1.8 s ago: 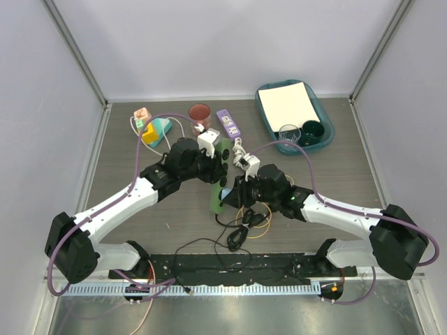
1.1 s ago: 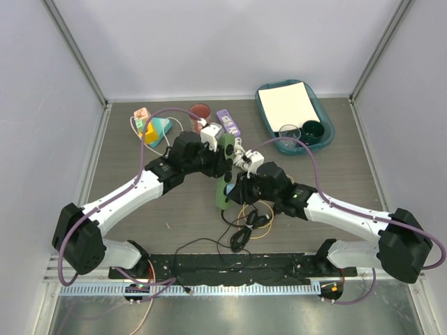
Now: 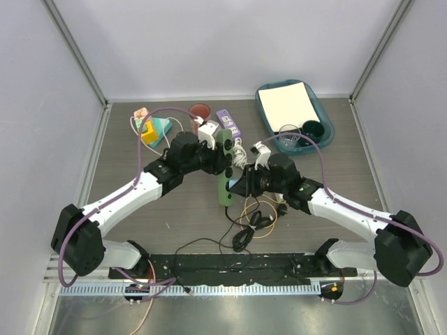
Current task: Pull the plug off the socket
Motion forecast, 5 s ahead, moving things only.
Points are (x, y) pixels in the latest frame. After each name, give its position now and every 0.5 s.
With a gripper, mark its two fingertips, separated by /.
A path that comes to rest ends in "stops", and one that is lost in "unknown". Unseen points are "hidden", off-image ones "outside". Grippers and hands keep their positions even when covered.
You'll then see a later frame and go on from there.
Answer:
green power strip: (226, 167) (227, 167) (228, 167) (227, 169) (227, 170) (228, 169) (229, 166) (221, 173) (200, 190) stops
light blue charger plug: (235, 185) (236, 184) (237, 183) (236, 185) (235, 187) (236, 184) (237, 182) (241, 182) (247, 167) (278, 165) hidden
robot's left gripper: (220, 158)/(228, 162) (219, 162)/(227, 166) (220, 156)/(229, 161) (219, 160)/(228, 164) (221, 157)/(230, 161) (220, 154)/(229, 160) (223, 154)/(232, 160) (205, 165)/(214, 171) (201, 179)/(208, 184) (207, 184)/(214, 187) (199, 164)/(219, 170)
robot's right gripper: (232, 188)/(237, 187) (230, 195)/(236, 192) (233, 189)/(239, 186) (233, 192)/(239, 189) (234, 190)/(240, 187) (234, 188)/(240, 185) (236, 188)/(242, 185) (238, 177)/(244, 174) (242, 170)/(248, 168) (276, 169)/(283, 169) (300, 177)/(307, 180)

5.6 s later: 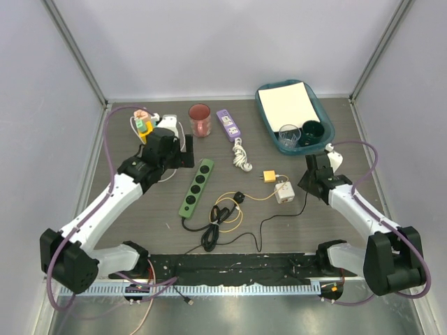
purple power strip: (228, 124) (228, 124) (228, 124) (228, 124) (230, 126) (233, 131) (231, 133) (230, 138) (229, 147) (225, 150) (222, 153)
small white plug: (229, 124) (229, 124) (229, 124) (229, 124) hidden hidden hidden (234, 134) (232, 144) (228, 151) (225, 154)
robot's left gripper: (167, 155)/(192, 155) (158, 158)/(184, 158) (157, 158)/(183, 158) (157, 158)/(183, 158) (157, 158)/(183, 158) (164, 157)/(189, 158) (188, 150)/(209, 153) (204, 134)/(224, 135) (204, 129)/(224, 127) (216, 136)/(221, 136) (213, 139)/(219, 139)
robot's right gripper: (303, 184)/(310, 187) (296, 160)/(313, 170) (241, 129)/(259, 130) (230, 132)/(247, 130) (227, 136)/(240, 134) (233, 141)/(243, 140) (231, 132)/(241, 131) (237, 153)/(247, 150) (233, 161)/(241, 156) (226, 170)/(235, 163) (227, 167)/(239, 158)

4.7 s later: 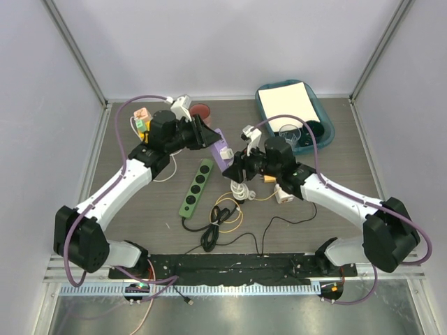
purple power strip: (223, 151) (222, 154) (221, 156) (219, 158) (211, 161) (210, 163) (210, 163) (209, 162) (209, 161) (216, 136) (230, 107)
small white plug: (226, 154) (224, 155) (223, 156) (226, 157) (243, 149) hidden (252, 182) stops
robot's left gripper: (214, 137)/(220, 136) (212, 139)/(218, 139) (212, 139)/(218, 139) (211, 140)/(217, 140) (205, 144)/(212, 144) (204, 145)/(211, 146) (204, 146)/(211, 146) (203, 146)/(210, 145) (204, 144)/(210, 143) (183, 139)/(204, 137) (160, 138)/(184, 131)
robot's right gripper: (225, 171)/(233, 164) (227, 164)/(238, 157) (220, 160)/(227, 156) (226, 159)/(231, 156) (242, 152)/(248, 150) (254, 169)/(260, 169) (247, 167)/(264, 165) (214, 173)/(229, 164) (211, 175)/(219, 169) (218, 156)/(229, 149) (226, 124)/(237, 123)

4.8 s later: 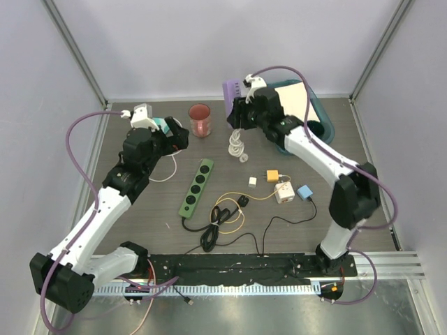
purple power strip: (233, 101) (223, 120) (225, 127) stops
teal triangular socket: (156, 130) (156, 130) (156, 130) (156, 130) (156, 130) (159, 145) (162, 167) (164, 173) stops
yellow cube adapter: hidden hidden (148, 133) (148, 133) (149, 133) (150, 148) (152, 170) (156, 178) (155, 179) (154, 180) (152, 180)
pink cube adapter: hidden hidden hidden hidden (145, 117) (146, 131) (149, 152) (151, 158) stops
robot's left gripper: (164, 136)/(187, 130) (156, 144)/(180, 137) (125, 133)/(147, 122) (127, 126)/(147, 118) (142, 126)/(145, 125) (141, 140)/(146, 138) (142, 168)/(147, 166) (145, 173)/(150, 170) (146, 175)/(151, 173) (144, 176)/(149, 173) (141, 176)/(146, 173)
robot's right gripper: (228, 121)/(240, 118) (221, 129)/(233, 129) (233, 137)/(251, 137) (235, 132)/(254, 131) (234, 137)/(252, 135) (224, 144)/(240, 145) (176, 153)/(190, 155) (155, 167)/(170, 170) (156, 172)/(168, 174) (157, 172)/(165, 173) (154, 173)/(162, 173)

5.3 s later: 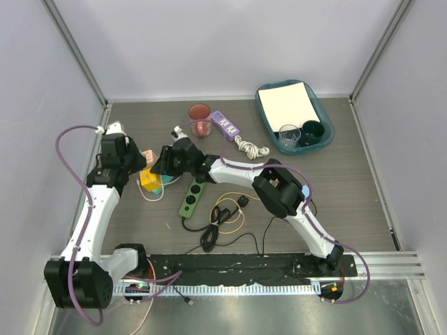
teal triangular socket: (161, 175) (161, 175) (163, 174) (163, 174) (163, 174) (163, 174) (163, 174) (164, 174) (167, 173) (170, 173) (173, 175)
yellow cube adapter: (150, 179) (151, 179) (152, 179) (153, 179) (153, 179) (153, 179) (153, 179) (153, 179) (155, 181) (157, 184) (160, 185)
pink cube adapter: (147, 159) (147, 160) (148, 160) (149, 160) (149, 160) (149, 160) (149, 160) (150, 160) (152, 160) (156, 161) (160, 162)
small green plug: (141, 158) (138, 158) (135, 158) hidden hidden (122, 197) stops
robot's left gripper: (137, 162)/(143, 159) (132, 160)/(137, 158) (132, 169)/(137, 165) (131, 200)/(137, 194) (122, 200)/(138, 185) (123, 168)/(145, 156) (134, 161)/(155, 154) (140, 162)/(156, 157) (143, 162)/(156, 158) (147, 163)/(161, 160) (150, 163)/(164, 160)
robot's right gripper: (154, 172)/(162, 173) (153, 172)/(163, 173) (158, 169)/(170, 170) (169, 163)/(181, 164) (173, 168)/(185, 169) (174, 170)/(186, 171) (175, 172)/(188, 173) (175, 172)/(188, 173) (175, 170)/(190, 171) (171, 156)/(184, 156) (170, 166)/(181, 165)

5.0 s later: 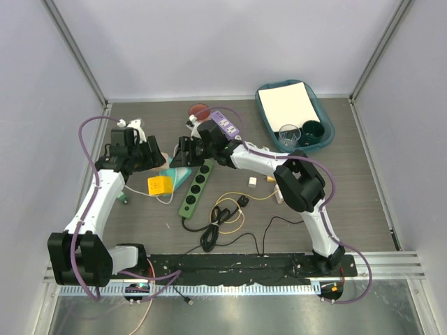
teal triangular socket: (173, 175) (173, 177) (170, 180) (169, 181) (168, 181) (169, 181) (168, 181) (169, 179) (180, 172) (184, 167) (183, 167)
yellow cube adapter: (160, 185) (159, 188) (156, 190) (155, 191) (154, 191) (155, 191) (154, 191) (155, 188) (166, 176) (170, 170) (169, 171)
pink cube adapter: (160, 162) (159, 164) (158, 167) (156, 167) (155, 167) (156, 167) (155, 167) (153, 166) (151, 161) (146, 151) (145, 142)
robot's left gripper: (150, 163)/(164, 160) (151, 165)/(164, 162) (148, 168)/(162, 165) (146, 169)/(160, 165) (144, 169)/(158, 166) (146, 169)/(160, 166) (145, 169)/(159, 165) (144, 168)/(158, 165) (143, 163)/(157, 160) (130, 146)/(144, 141) (137, 143)/(148, 136)
robot's right gripper: (171, 167)/(181, 166) (171, 170)/(177, 169) (170, 171)/(177, 171) (169, 172)/(177, 171) (168, 172)/(175, 171) (170, 172)/(176, 172) (169, 172)/(176, 171) (169, 171)/(175, 171) (186, 162)/(193, 163) stops

